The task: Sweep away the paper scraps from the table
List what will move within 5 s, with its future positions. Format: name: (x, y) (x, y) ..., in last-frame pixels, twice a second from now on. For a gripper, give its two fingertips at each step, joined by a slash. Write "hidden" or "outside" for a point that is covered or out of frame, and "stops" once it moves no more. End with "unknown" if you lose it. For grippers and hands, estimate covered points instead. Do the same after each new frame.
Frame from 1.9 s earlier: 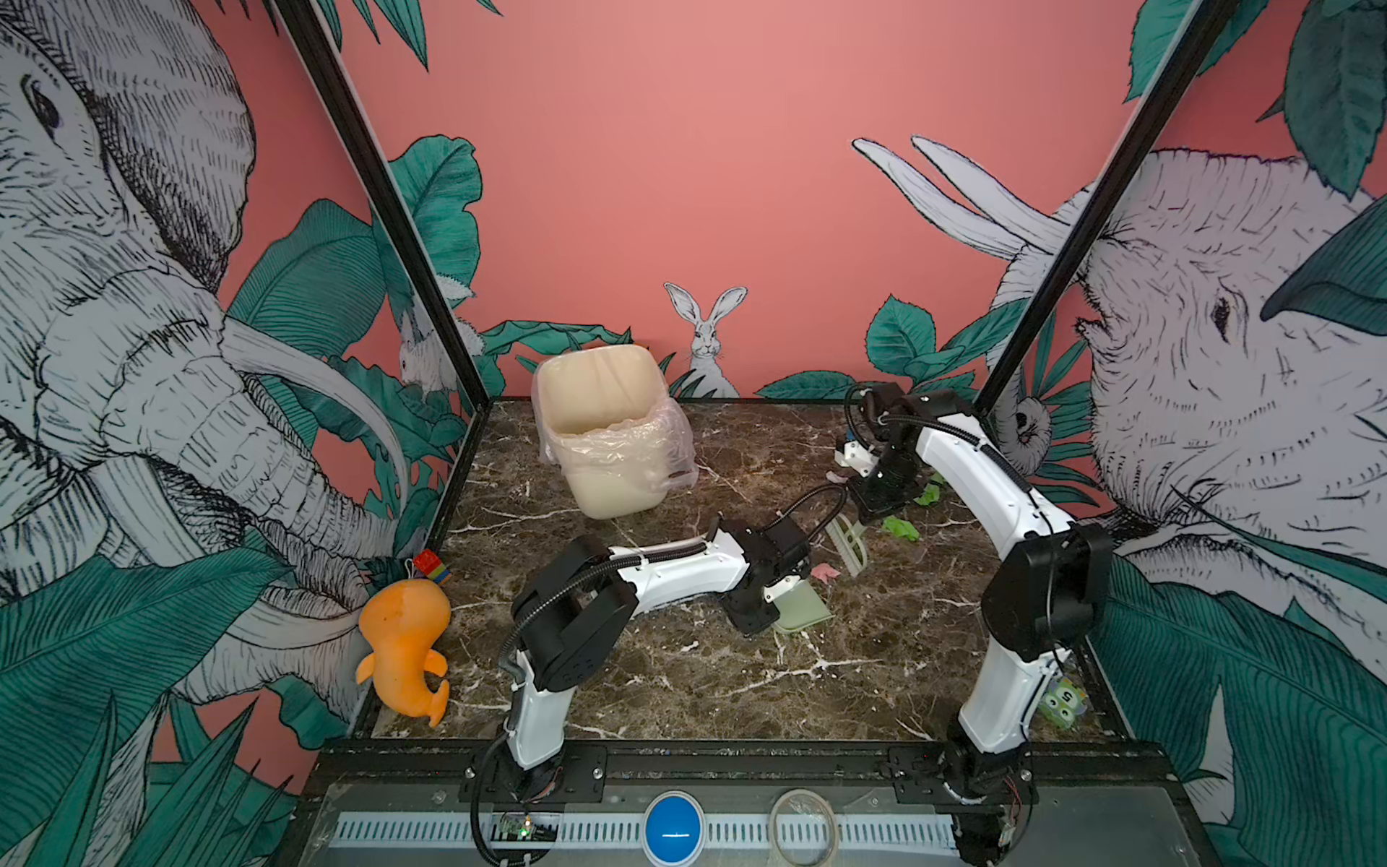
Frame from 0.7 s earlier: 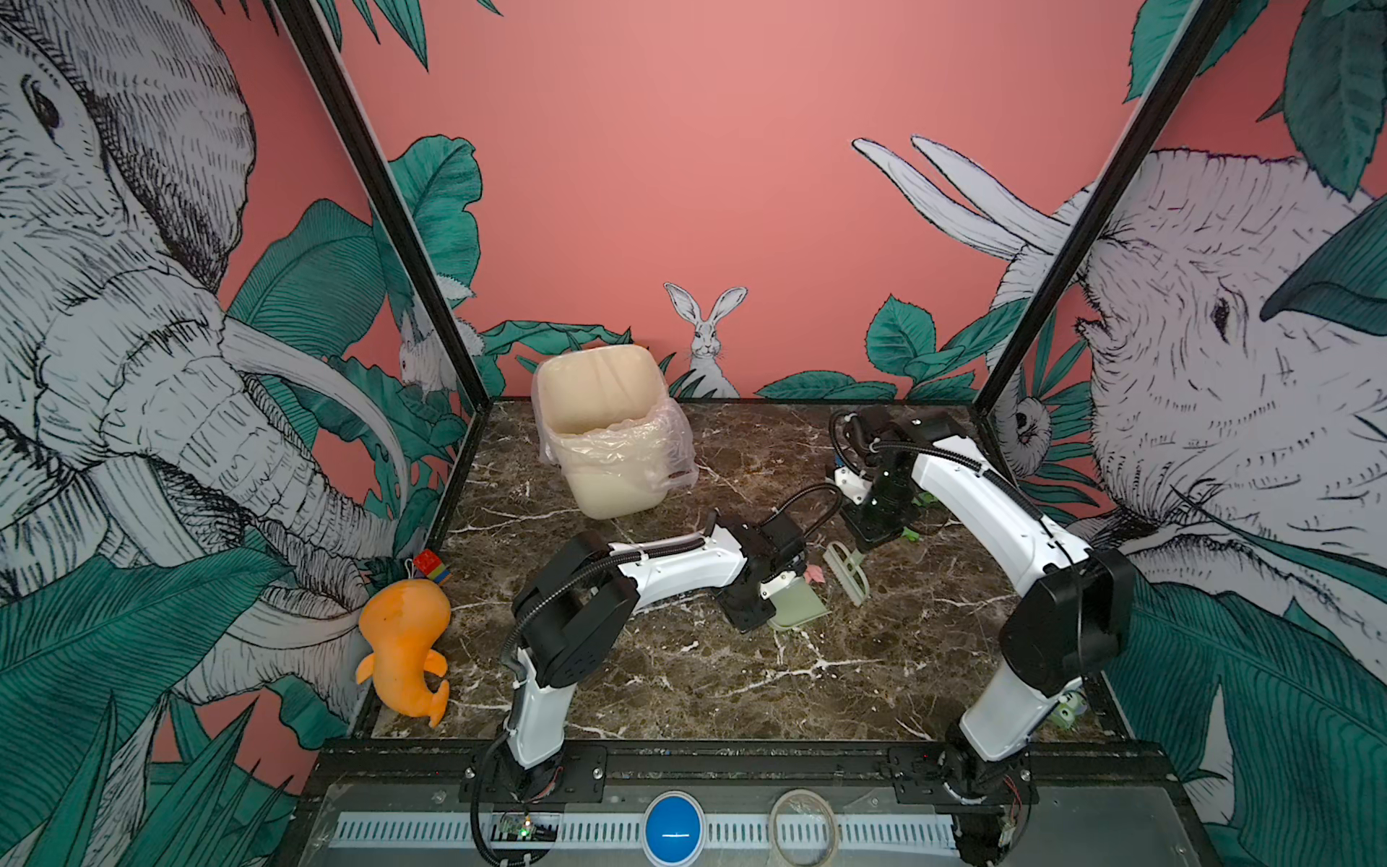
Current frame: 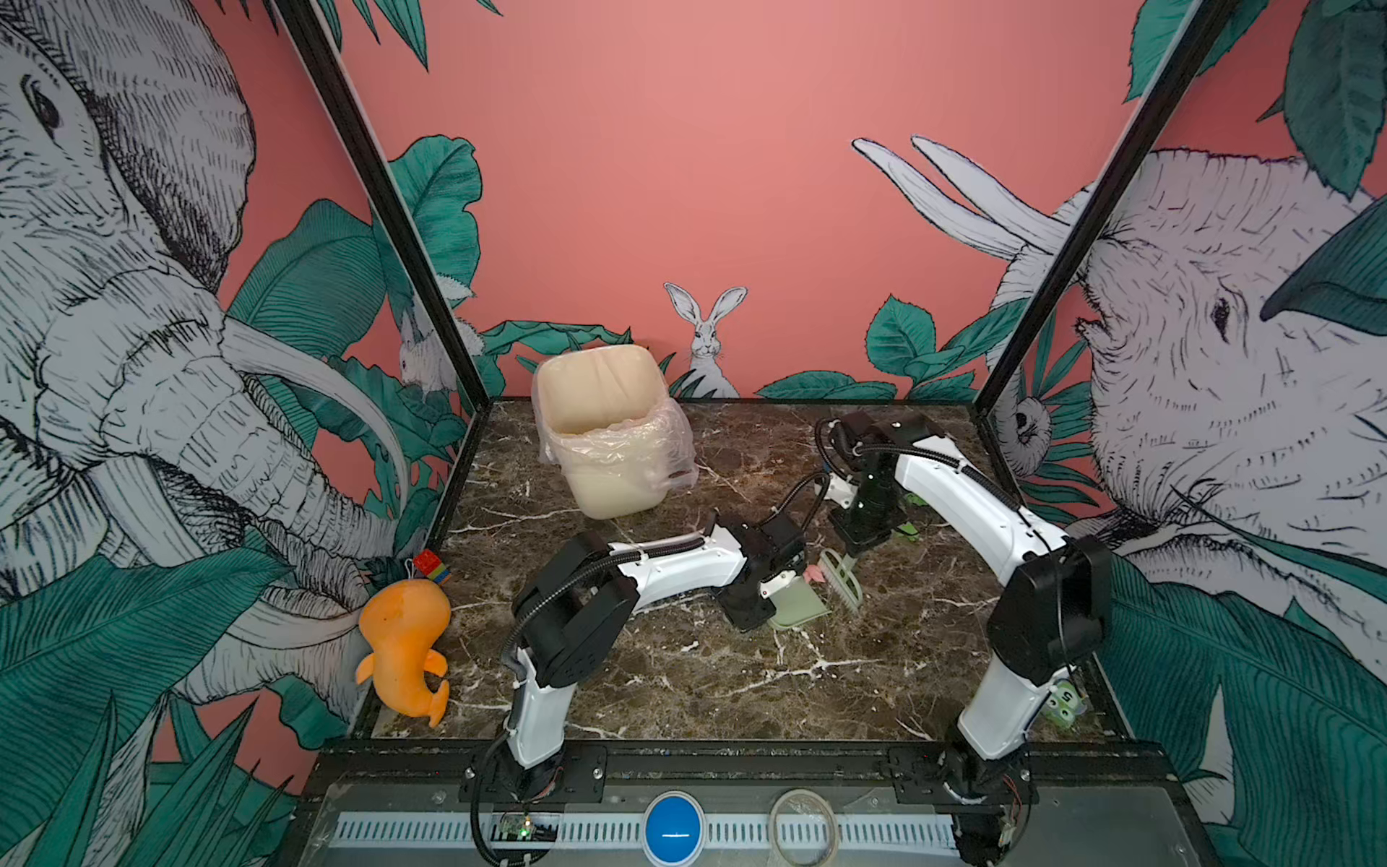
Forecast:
pale green dustpan: (793, 605) (793, 605) (793, 605) (793, 603) (793, 594) (787, 544) (713, 481) (634, 418) (576, 373) stops
robot's left gripper: (742, 615)/(746, 622) (743, 614)/(747, 621) (744, 613)/(748, 620) (743, 613)/(748, 620) (744, 603)/(749, 610) (734, 569)/(740, 576) (690, 519)/(697, 525) (592, 469)/(601, 472) (533, 420)/(543, 424) (523, 419)/(531, 425) (537, 405)/(540, 413)
robot's right gripper: (849, 554)/(850, 554) (836, 557)/(837, 557) (829, 554)/(830, 553) (828, 556)/(829, 556) (872, 543)/(873, 543) (881, 566)/(882, 565) (873, 570)/(874, 570) stops

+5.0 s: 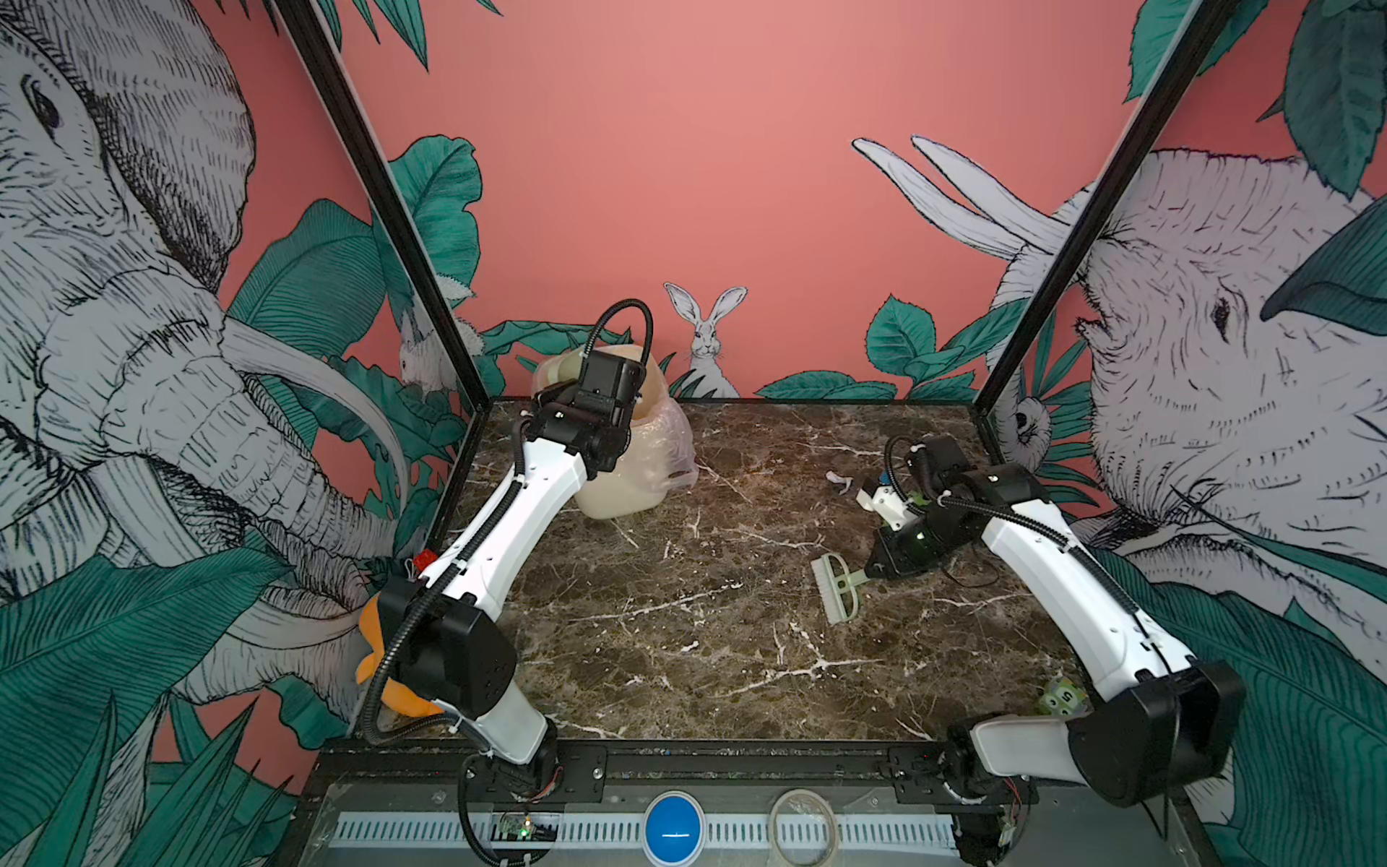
pale green dustpan: (576, 379) (572, 374) (628, 365) (736, 417) (750, 514) (740, 551) (735, 562) (732, 566) (739, 585) (745, 612) (760, 614)
pale green hand brush: (843, 585) (840, 587) (860, 558) (894, 491) (869, 460) (837, 472) (823, 509) (815, 551) (834, 548) (823, 564) (841, 569)
white paper scrap: (839, 479) (839, 479) (839, 479) (839, 479) (839, 479) (833, 488) (822, 521) (808, 566) (808, 568) (805, 576) (800, 582)
robot's left gripper: (537, 405)/(540, 413) (536, 390)/(538, 398) (556, 372)/(559, 380) (694, 455)/(699, 463) (698, 550)/(704, 557) (689, 578)/(695, 584) (685, 589)/(691, 596) (682, 593)/(688, 599) (686, 611)/(692, 617) (691, 635)/(697, 642) (703, 639)/(708, 646)
robot's right gripper: (867, 572)/(868, 572) (863, 573)/(864, 572) (871, 558)/(872, 558) (907, 485)/(908, 484) (877, 448)/(878, 448) (839, 464)/(840, 463) (824, 497)/(824, 496) (815, 540)/(816, 539) (838, 536)/(839, 535) (829, 550)/(830, 549) (841, 560)/(841, 560)

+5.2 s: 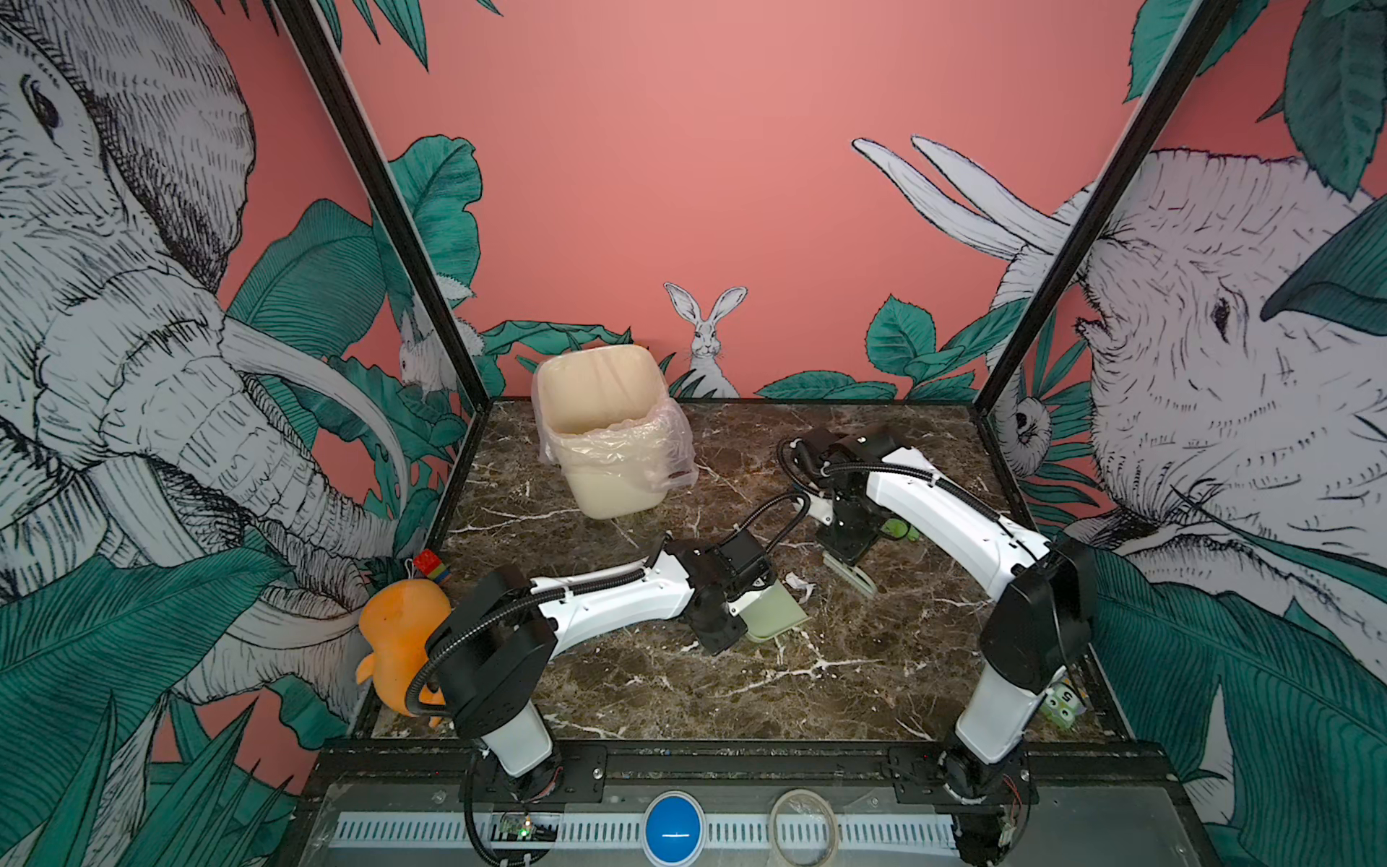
pale green dustpan: (767, 613) (772, 616) (772, 616) (772, 616) (772, 616) (772, 616) (772, 616) (772, 605) (768, 573) (727, 484) (646, 426)
pale green hand brush: (850, 570) (847, 573) (843, 574) (822, 583) (802, 592) (817, 590) (800, 609) (822, 589) (853, 564) (854, 575) (846, 578)
white paper scrap: (798, 585) (798, 585) (800, 585) (785, 596) (769, 607) (769, 607) (765, 613) (766, 606) (762, 579) (723, 497) (645, 440)
robot's left gripper: (717, 631)/(722, 638) (722, 629)/(727, 637) (721, 631)/(726, 638) (719, 633)/(724, 640) (719, 632)/(724, 640) (719, 632)/(724, 640) (717, 634)/(722, 641) (722, 625)/(727, 633) (716, 603)/(722, 610) (681, 525)/(688, 531) (608, 477)/(617, 481)
robot's right gripper: (850, 556)/(851, 555) (845, 557)/(846, 556) (842, 559)/(843, 558) (832, 563)/(833, 562) (806, 577)/(807, 576) (822, 578)/(823, 577) (804, 592)/(805, 591) (828, 571)/(829, 570) (875, 556)/(876, 556) (875, 564)/(876, 564) (869, 567)/(870, 566)

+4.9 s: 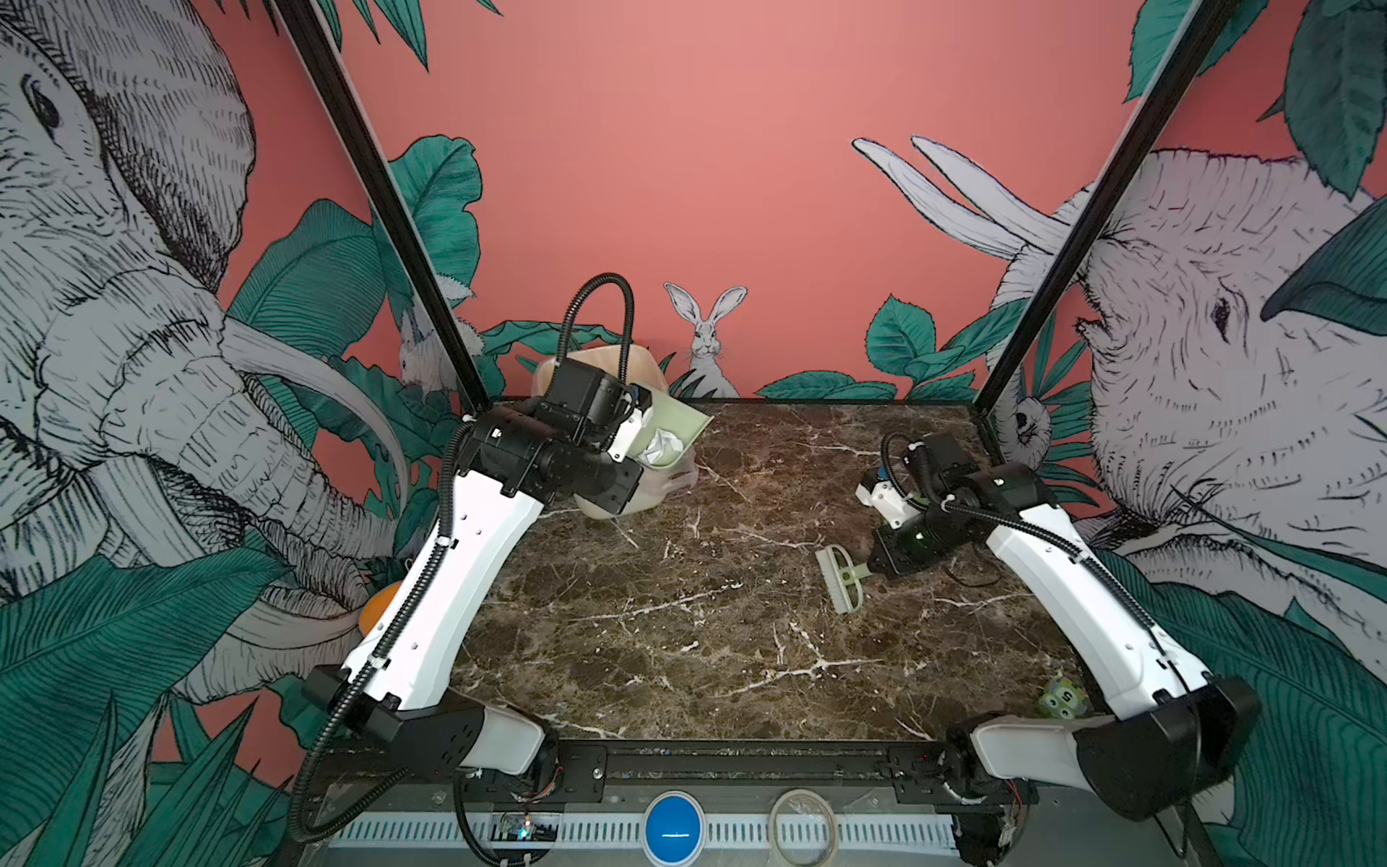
pale green dustpan: (663, 433) (579, 397) (556, 384) (573, 384) (570, 368) (566, 331) (692, 389) (779, 499) (782, 555) (769, 583) (787, 583)
pale green hand brush: (847, 577) (843, 585) (843, 585) (841, 585) (839, 590) (856, 583) (921, 550) (952, 546) (918, 541) (863, 540) (863, 518)
white paper scrap: (661, 449) (579, 407) (553, 392) hidden hidden hidden hidden hidden hidden hidden hidden
green paper scrap: hidden hidden hidden hidden hidden (899, 527) (899, 527) (899, 527) (880, 530) (832, 538) (830, 538)
robot's left gripper: (620, 480)/(629, 485) (539, 447)/(549, 450) (504, 424)/(514, 428) (525, 412)/(531, 420) (530, 392)/(533, 401) (523, 375)/(529, 383) (661, 420)/(666, 428) (736, 528)/(741, 536) (734, 569)/(740, 576) (721, 596)/(725, 603) (738, 598)/(743, 605)
robot's right gripper: (870, 566)/(871, 566) (866, 574)/(867, 574) (866, 571)/(867, 571) (865, 572)/(866, 572) (863, 579)/(864, 579) (870, 576)/(872, 576) (940, 535)/(941, 534) (951, 528)/(952, 528) (922, 526)/(923, 525) (870, 530)/(871, 530) (861, 504)/(861, 504)

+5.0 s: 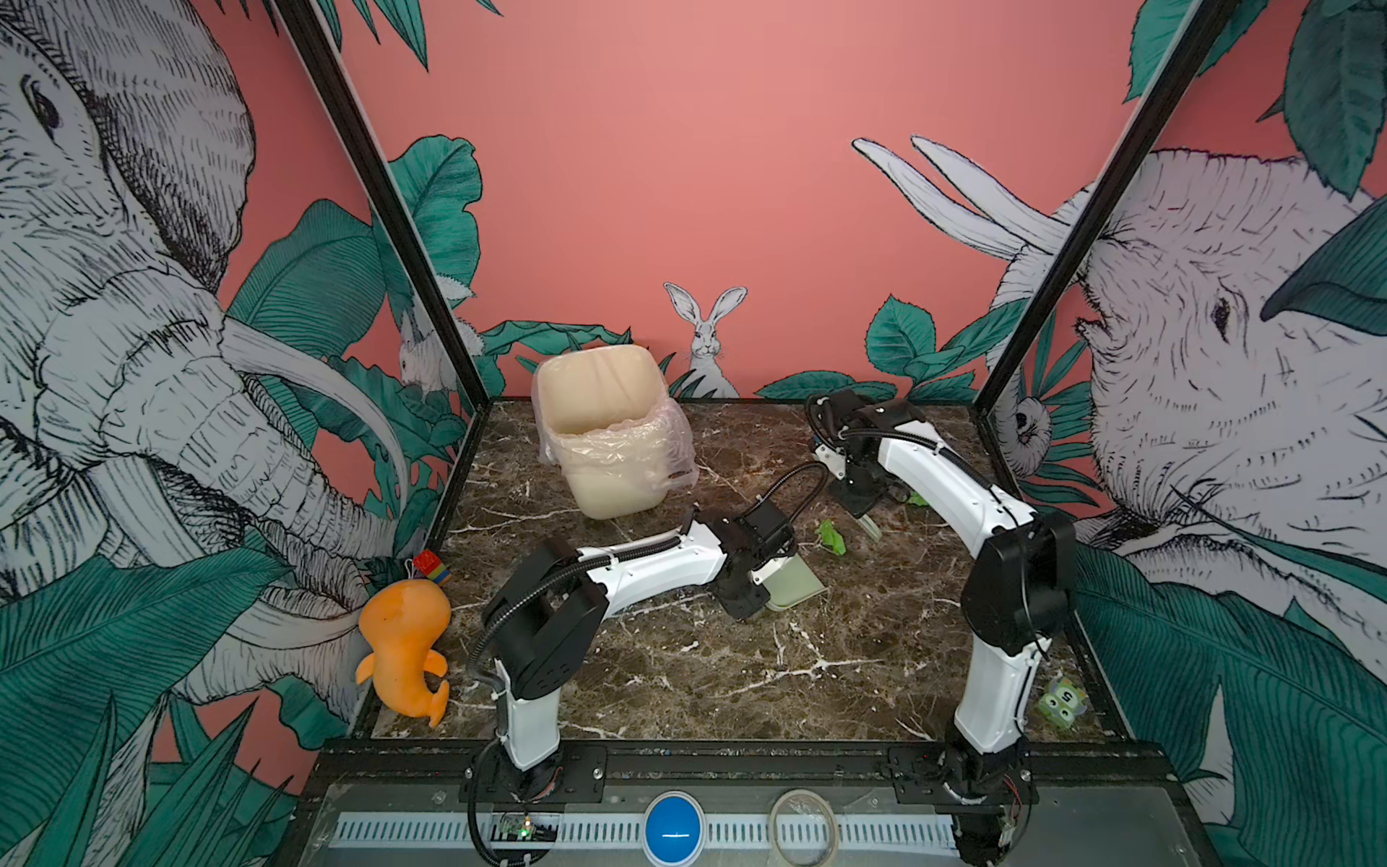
pale green dustpan: (787, 583) (793, 577) (797, 570) (794, 569) (791, 568) (791, 568) (789, 564) (785, 521) (713, 466) (637, 410) (566, 390)
pale green hand brush: (863, 518) (858, 525) (854, 531) (858, 534) (852, 535) (826, 551) (858, 531) (876, 551) (871, 553) (865, 553) (860, 551)
green paper scrap: (830, 538) (830, 538) (828, 539) (826, 542) (826, 542) (789, 566) (784, 561) (778, 519) (706, 466) (628, 412) (557, 401)
robot's left gripper: (738, 598)/(743, 605) (748, 591)/(752, 598) (749, 581)/(753, 588) (744, 581)/(749, 588) (743, 582)/(748, 589) (742, 581)/(747, 588) (741, 574)/(746, 581) (734, 542)/(740, 549) (681, 495)/(689, 501) (593, 457)/(603, 461) (518, 435)/(528, 439)
robot's right gripper: (861, 504)/(861, 504) (856, 513)/(857, 512) (852, 519)/(853, 518) (863, 519)/(864, 518) (853, 524)/(854, 523) (833, 533)/(834, 533) (869, 520)/(870, 520) (894, 542)/(895, 541) stops

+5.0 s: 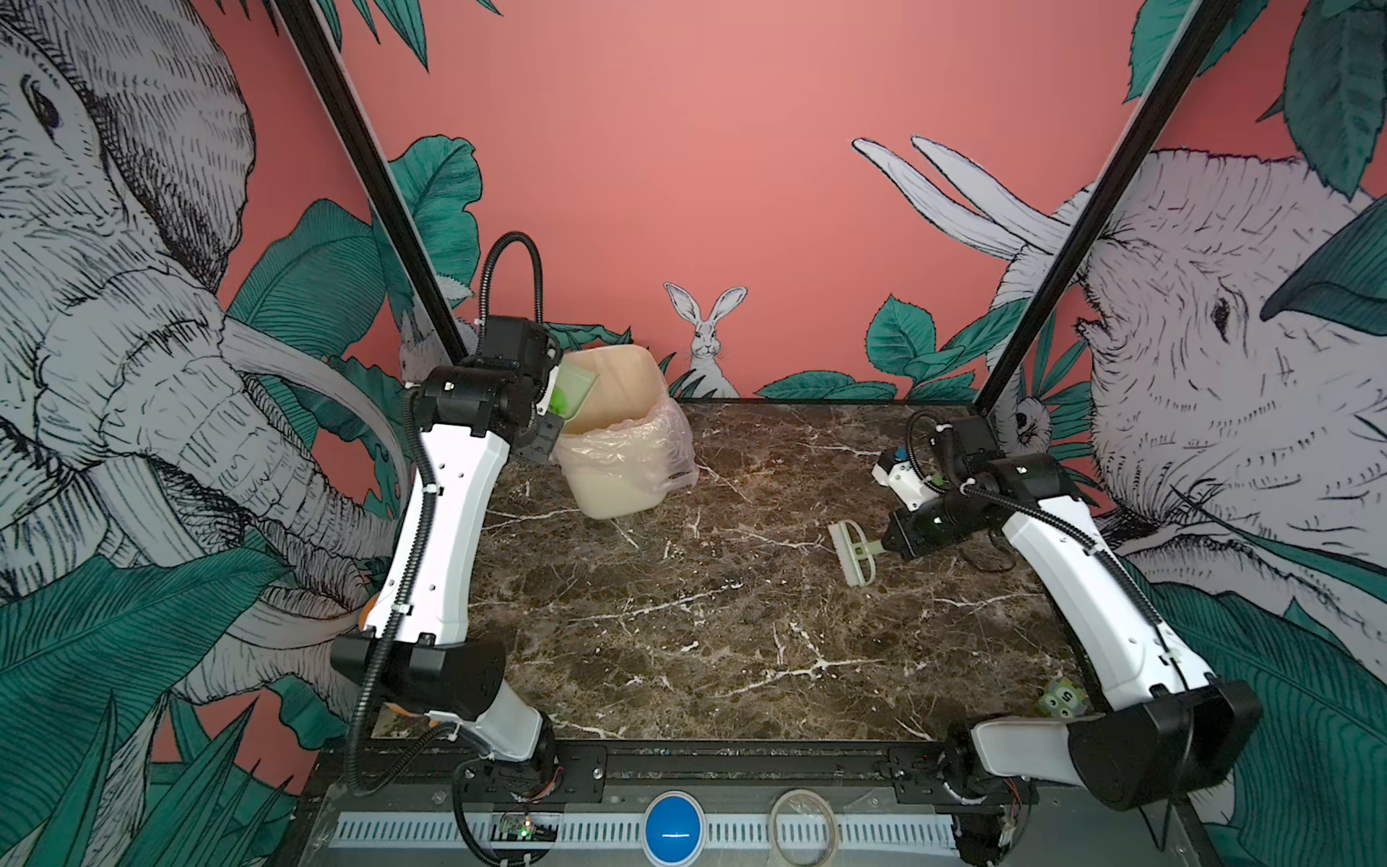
pale green dustpan: (566, 390) (563, 379) (566, 356) (587, 342) (682, 361) (759, 439) (762, 469) (766, 498) (764, 520) (756, 541) (752, 557)
pale green hand brush: (860, 551) (860, 555) (860, 554) (871, 550) (924, 536) (969, 517) (960, 504) (951, 490) (917, 493) (862, 523) (832, 542)
green paper scrap: hidden hidden hidden hidden (925, 492) (925, 492) (924, 493) (924, 494) (903, 511) (856, 547) (828, 568)
robot's left gripper: (518, 435)/(528, 439) (523, 414)/(531, 420) (539, 387)/(542, 395) (528, 369)/(531, 378) (635, 389)/(640, 398) (709, 482)/(715, 489) (715, 524)/(721, 531) (718, 542)/(724, 548) (714, 550)/(720, 556) (707, 560)/(713, 566) (696, 598)/(702, 605)
robot's right gripper: (884, 543)/(885, 543) (885, 547)/(886, 547) (886, 545)/(887, 545) (886, 545)/(887, 545) (940, 530)/(941, 530) (983, 500)/(984, 500) (982, 479)/(984, 479) (966, 472)/(967, 471) (912, 473)/(913, 472) (862, 508)/(862, 507) (829, 538)/(829, 537)

